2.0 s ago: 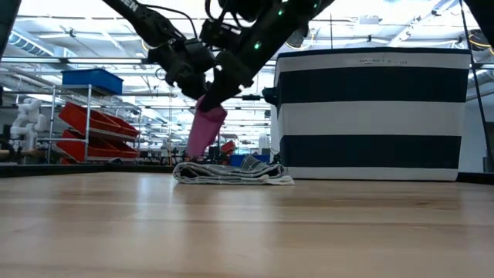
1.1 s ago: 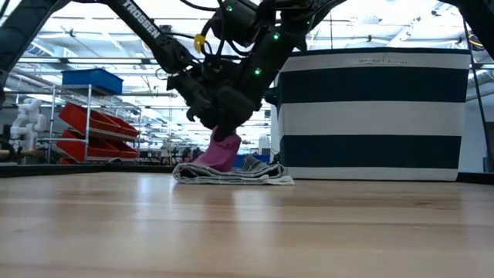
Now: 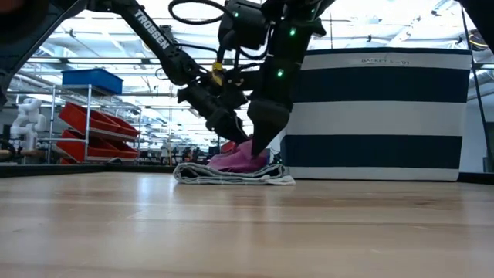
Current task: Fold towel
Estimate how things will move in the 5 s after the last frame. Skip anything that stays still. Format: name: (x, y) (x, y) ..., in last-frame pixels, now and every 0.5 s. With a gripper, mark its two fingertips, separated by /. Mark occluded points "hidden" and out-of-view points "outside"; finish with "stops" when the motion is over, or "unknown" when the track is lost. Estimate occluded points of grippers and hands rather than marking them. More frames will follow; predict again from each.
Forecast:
robot's left gripper: (250, 146)/(248, 146) (252, 144)/(250, 143) (253, 123)/(252, 120) (241, 136)/(238, 132) (244, 155)/(239, 151) (234, 181)/(229, 179) (239, 135)/(232, 129) (244, 132)/(230, 123) (275, 92)/(245, 77) (331, 105)/(305, 93) (364, 113)/(344, 101)
robot's right gripper: (253, 161)/(256, 152) (265, 131)/(268, 122) (233, 146)/(236, 137) (264, 170)/(265, 161) (273, 161)/(273, 156) (305, 121)/(302, 117) (316, 84)/(314, 82) (375, 80)/(364, 82) outside outside outside

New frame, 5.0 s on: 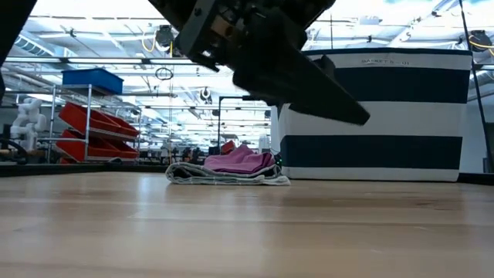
yellow checked towel: hidden hidden hidden (462, 82) (417, 112) (413, 110) (411, 108) (405, 105) (374, 117) (343, 130) (324, 138)
robot's left gripper: (364, 113)/(344, 101) (377, 97)/(360, 82) (360, 126)/(352, 126) (343, 143)/(338, 148) (354, 114)/(367, 114) (329, 145)/(340, 144) (333, 158)/(335, 158) (309, 142)/(309, 142) (222, 24)/(222, 24) outside outside
robot's right gripper: outside outside outside (412, 89)/(412, 89) (352, 52)/(352, 52) (349, 48)/(349, 48) (345, 46)/(345, 46) (348, 47)/(348, 47) (334, 40)/(334, 40) (356, 28)/(337, 33) (479, 91)/(426, 95)

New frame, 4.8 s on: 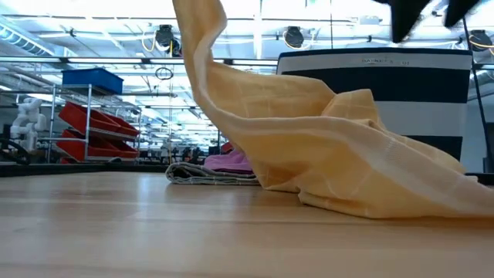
yellow checked towel: (324, 137) (323, 138) (321, 139) (320, 139) (317, 135) (313, 131) (288, 88) (257, 83) (279, 84) (268, 77) (278, 89)
robot's right gripper: (429, 47)/(388, 58) outside/(482, 136) outside outside outside (464, 186)/(464, 186) outside outside outside outside outside

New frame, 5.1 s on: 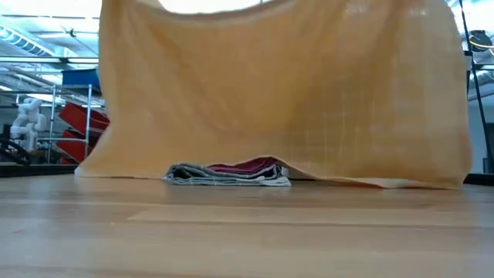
yellow checked towel: (282, 93) (260, 93) (247, 100) (247, 111) (247, 126) (247, 139) (247, 139) (247, 139) (248, 148) (255, 190) (258, 216)

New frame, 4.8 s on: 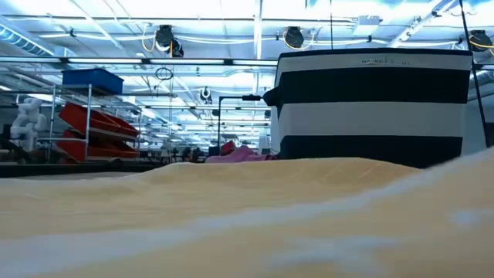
yellow checked towel: (259, 216) (257, 216) (255, 216) (255, 216) (255, 216) (233, 201) (211, 186) (194, 175) (200, 183) (205, 189) (205, 189)
robot's left gripper: outside outside outside (65, 97)/(3, 84) (55, 170)/outside (98, 184)/(55, 181) (157, 174)/(135, 175) (193, 156)/(184, 163) (174, 118)/(157, 115) (139, 125)/(114, 121) (129, 123)/(102, 118)
robot's right gripper: outside outside (487, 87)/(454, 84) outside/(345, 7) (234, 58)/(219, 87) (256, 243)/(237, 226) (354, 268)/(324, 244) (346, 171)/(332, 158) (336, 40)/(285, 68) outside/(219, 43) outside/(110, 105)

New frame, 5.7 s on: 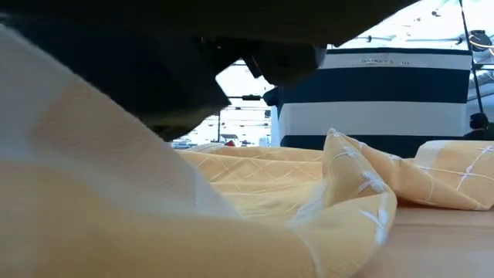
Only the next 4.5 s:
yellow checked towel: (205, 189) (205, 191) (207, 192) (210, 191) (208, 161) (209, 117) (231, 112) (251, 104) (252, 102) (255, 100)
robot's left gripper: (125, 122)/(96, 117) (125, 122)/(96, 116) (125, 122)/(96, 116) (125, 122)/(96, 116) (108, 131)/(73, 129) (75, 173)/(42, 182) (36, 173)/outside (23, 182)/outside (28, 207)/outside (31, 205)/(25, 207)

